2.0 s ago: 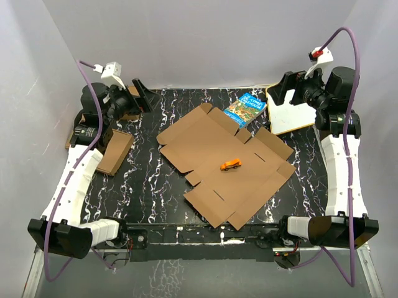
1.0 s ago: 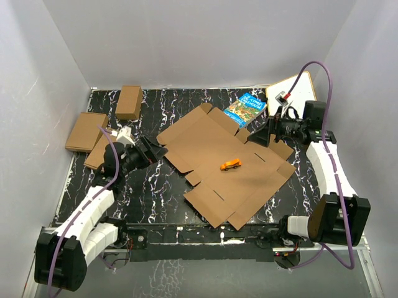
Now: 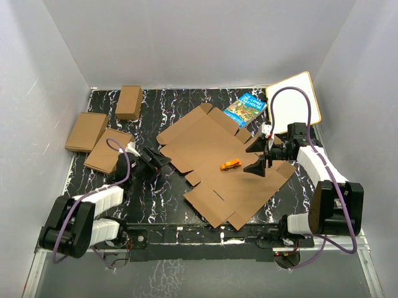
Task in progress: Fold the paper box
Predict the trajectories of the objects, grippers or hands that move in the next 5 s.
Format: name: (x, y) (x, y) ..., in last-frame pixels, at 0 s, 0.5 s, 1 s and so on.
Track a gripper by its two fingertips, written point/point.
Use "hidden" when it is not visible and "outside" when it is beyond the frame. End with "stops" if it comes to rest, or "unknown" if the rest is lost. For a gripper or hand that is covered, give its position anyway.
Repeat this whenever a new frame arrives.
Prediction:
unfolded brown cardboard box: (225, 165) (218, 162) (211, 159) (202, 154) (193, 148) (189, 140) (185, 128) (182, 116) (183, 108) (185, 101) (186, 98)
orange toy truck: (231, 165) (225, 164) (219, 163) (210, 161) (200, 155) (207, 152) (228, 155) (249, 158) (254, 159) stops
robot's left gripper: (162, 170)/(170, 159) (173, 162)/(177, 157) (172, 155)/(173, 154) (157, 143)/(158, 143) (150, 139)/(151, 139) (145, 119)/(146, 119) (142, 96)/(143, 97) (143, 91)/(144, 92) (133, 84)/(134, 84) (141, 87)/(141, 87) (143, 86)/(143, 86)
robot's right gripper: (242, 169)/(245, 151) (239, 176)/(239, 156) (239, 176)/(240, 157) (239, 176)/(240, 157) (243, 157)/(251, 144) (241, 154)/(250, 142) (241, 152)/(249, 144) (244, 152)/(253, 145) (246, 121)/(254, 110) (259, 96)/(262, 93) (245, 105)/(247, 100)

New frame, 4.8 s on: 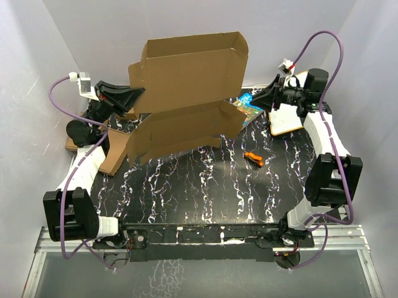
unfolded brown cardboard box: (187, 97) (186, 101) (180, 101) (181, 105) (181, 109) (182, 111) (182, 112) (181, 113) (180, 114) stops
robot's left gripper: (143, 86)/(143, 87) (142, 83)/(142, 84) (138, 81)/(139, 81) (136, 86)/(137, 87) (136, 93)/(136, 93) (136, 95)/(136, 96) (136, 96)/(136, 97) (135, 96)/(135, 97) (135, 96)/(135, 96) stops
robot's right gripper: (250, 102)/(252, 97) (246, 105)/(248, 98) (246, 112)/(248, 102) (245, 119)/(248, 107) (246, 121)/(249, 107) (246, 118)/(249, 105) (241, 114)/(243, 103) (239, 124)/(241, 114) (222, 134)/(222, 123) (216, 134)/(216, 125) (213, 130)/(212, 127)

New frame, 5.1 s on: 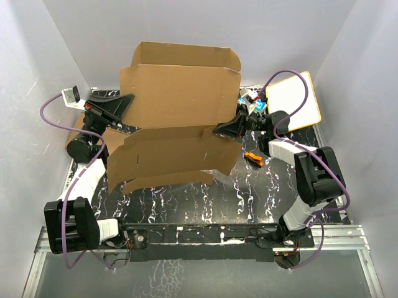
unfolded brown cardboard box: (177, 115) (180, 116) (191, 121) (196, 124) (198, 126) (198, 130) (197, 135) (196, 138) (197, 138) (200, 137) (208, 131)
robot's left gripper: (133, 93)/(133, 93) (136, 93)/(136, 95) (147, 96)/(148, 98) (154, 96)/(154, 96) (156, 98)/(156, 98) (157, 100)/(157, 101) (157, 106)/(158, 106) (157, 107)/(157, 108) (157, 109)/(157, 110) (157, 111)/(157, 111) (146, 111)/(151, 115)
robot's right gripper: (213, 130)/(212, 128) (215, 131)/(215, 130) (227, 125)/(227, 123) (229, 128)/(229, 127) (230, 132)/(230, 130) (230, 131)/(230, 130) (236, 135)/(239, 122) (250, 121)/(258, 102) (249, 111)/(256, 94) (233, 101)/(234, 100) (246, 97)/(247, 96)

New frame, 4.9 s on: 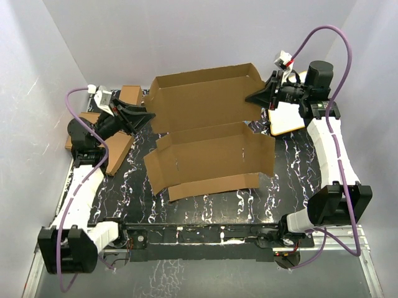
robot's left gripper: (151, 108)/(154, 113) (144, 132)/(145, 133) (158, 133)/(160, 135) (169, 136)/(172, 142) (172, 131)/(174, 137) (165, 128)/(168, 134) (167, 133)/(169, 138) (175, 134)/(176, 142) (180, 132)/(180, 134) (177, 129)/(178, 135) (135, 98)/(144, 111)

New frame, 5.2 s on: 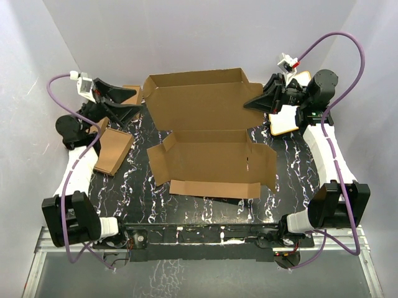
unfolded brown cardboard box: (208, 133) (208, 133) (208, 133) (208, 133) (205, 132) (191, 132) (186, 136) (183, 140) (176, 120) (166, 83) (171, 64)
robot's left gripper: (136, 91)/(143, 105) (154, 89)/(162, 100) (160, 87)/(163, 92) (164, 89)/(165, 91) (164, 92)/(164, 93) (150, 101)/(151, 101) (145, 107)/(146, 107) (141, 112)/(142, 113) (132, 92)/(133, 93) (125, 73)/(126, 73) (119, 52)/(119, 52)
robot's right gripper: (244, 104)/(244, 103) (244, 104)/(244, 103) (244, 104)/(244, 103) (244, 104)/(244, 103) (243, 107)/(244, 97) (245, 127)/(254, 115) (242, 156)/(250, 147) (240, 159)/(246, 155) (249, 146)/(255, 143) (256, 128)/(258, 131) (262, 111)/(267, 110)

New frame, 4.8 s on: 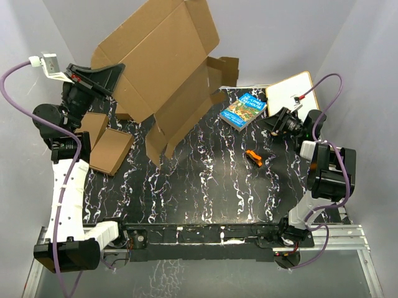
unfolded brown cardboard box: (167, 68) (176, 60) (183, 55) (184, 55) (184, 55) (184, 55) (183, 54) (182, 53) (180, 51) (177, 46) (174, 41)
robot's left gripper: (122, 62)/(122, 62) (113, 41)/(114, 41) (107, 36)/(107, 37) (106, 36)/(106, 37) (106, 36)/(106, 37) (105, 36)/(105, 37) (105, 36)/(105, 37) (104, 36)/(104, 37) (103, 35)/(103, 36) (100, 34)/(100, 35) (96, 32)/(96, 33)
robot's right gripper: (257, 121)/(260, 122) (275, 99)/(279, 99) (284, 79)/(283, 83) (287, 76)/(283, 80) (283, 73)/(279, 78) (279, 75)/(274, 78) (269, 76)/(264, 79) (268, 77)/(265, 79) (266, 76)/(262, 79) (261, 70)/(257, 72) (261, 60)/(255, 61)

